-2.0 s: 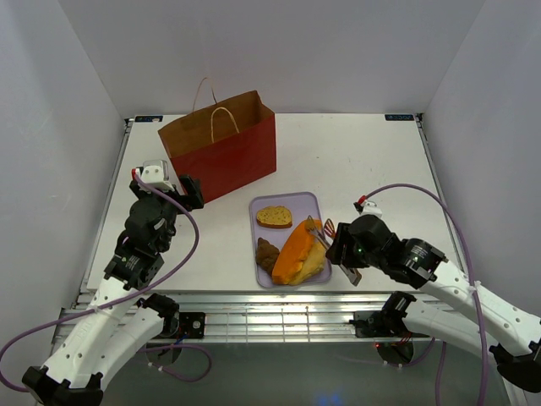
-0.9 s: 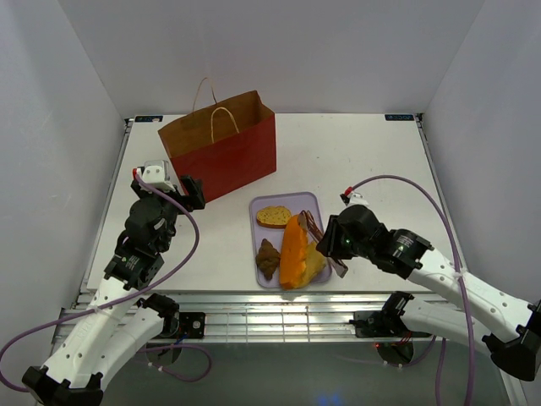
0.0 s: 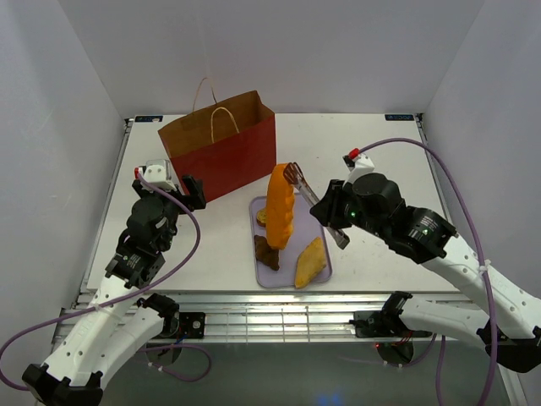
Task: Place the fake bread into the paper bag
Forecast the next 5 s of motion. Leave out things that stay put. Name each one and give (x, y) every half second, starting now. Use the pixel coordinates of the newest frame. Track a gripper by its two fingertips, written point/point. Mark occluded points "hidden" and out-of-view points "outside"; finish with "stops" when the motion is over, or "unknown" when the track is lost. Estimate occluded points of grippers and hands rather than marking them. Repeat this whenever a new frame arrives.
long orange bread loaf: (280, 206) (283, 163) (285, 108) (272, 81) (238, 77) (208, 101) (202, 109) (213, 138) hidden hidden hidden
metal tongs: (315, 205) (319, 168) (315, 119) (301, 89) (269, 81) (243, 103) (236, 108) (242, 116) (261, 104) (294, 127) (317, 193)
robot's right gripper: (312, 209)/(318, 209) (315, 174)/(321, 173) (313, 126)/(320, 125) (298, 81)/(305, 80) (267, 89)/(273, 88) (242, 111)/(247, 110) (234, 116)/(238, 115) (237, 126)/(248, 124) (257, 114)/(268, 112) (288, 125)/(299, 124) (312, 199)/(322, 197)

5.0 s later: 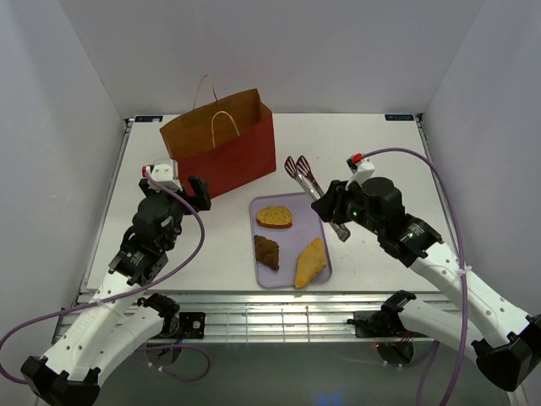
metal tongs: (318, 197) (313, 239) (303, 258) (302, 256) (299, 259) (297, 262) (297, 261) (298, 255) (302, 248) (307, 256) (309, 270)
robot's right gripper: (312, 204)/(323, 202) (309, 246)/(318, 243) (301, 268)/(311, 262) (300, 266)/(312, 259) (298, 269)/(310, 262) (296, 271)/(305, 266) (294, 268)/(301, 264) (296, 260)/(299, 258) (300, 253)/(307, 248) (308, 266)/(317, 258) (311, 283)/(320, 273)

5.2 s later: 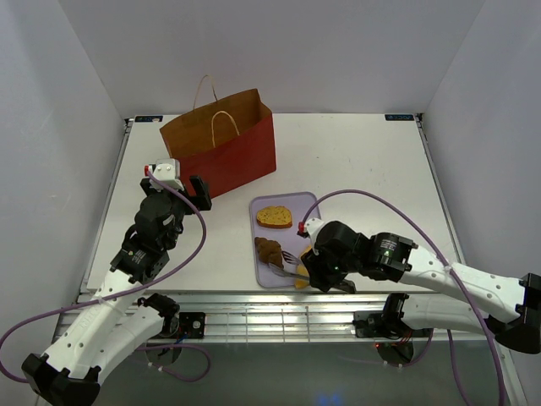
brown croissant: (269, 252) (269, 251) (268, 249) (267, 243) (261, 209) (260, 161) (263, 108) (243, 101) hidden hidden hidden
metal tongs: (309, 274) (308, 274) (307, 273) (305, 267) (303, 243) (299, 201) (293, 151) (278, 142) (273, 138) (286, 133) (317, 157)
robot's right gripper: (311, 284)/(320, 273) (308, 284)/(318, 274) (308, 283)/(316, 276) (305, 274)/(312, 268) (304, 257)/(311, 252) (298, 204)/(307, 199) (293, 156)/(301, 152) (274, 146)/(282, 142) (269, 146)/(281, 139) (275, 141)/(289, 134) (315, 143)/(329, 140)

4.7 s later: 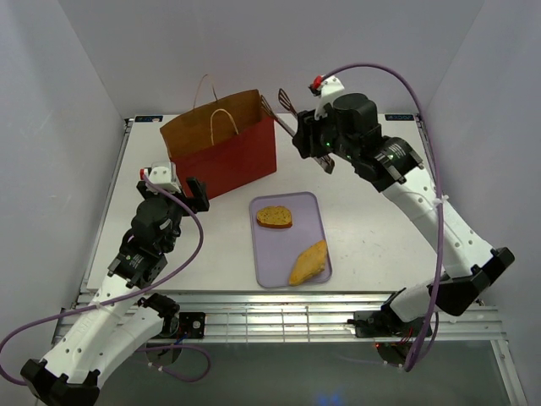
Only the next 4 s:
metal tongs: (297, 131) (333, 178) (354, 212) (349, 215) (347, 218) (347, 223) stops
robot's right gripper: (294, 139)/(308, 134) (330, 173)/(344, 170) (347, 217)/(360, 218) (340, 216)/(355, 217) (340, 224)/(355, 225) (338, 228)/(356, 229) (336, 228)/(357, 229) (336, 190)/(362, 189) (344, 173)/(373, 173)

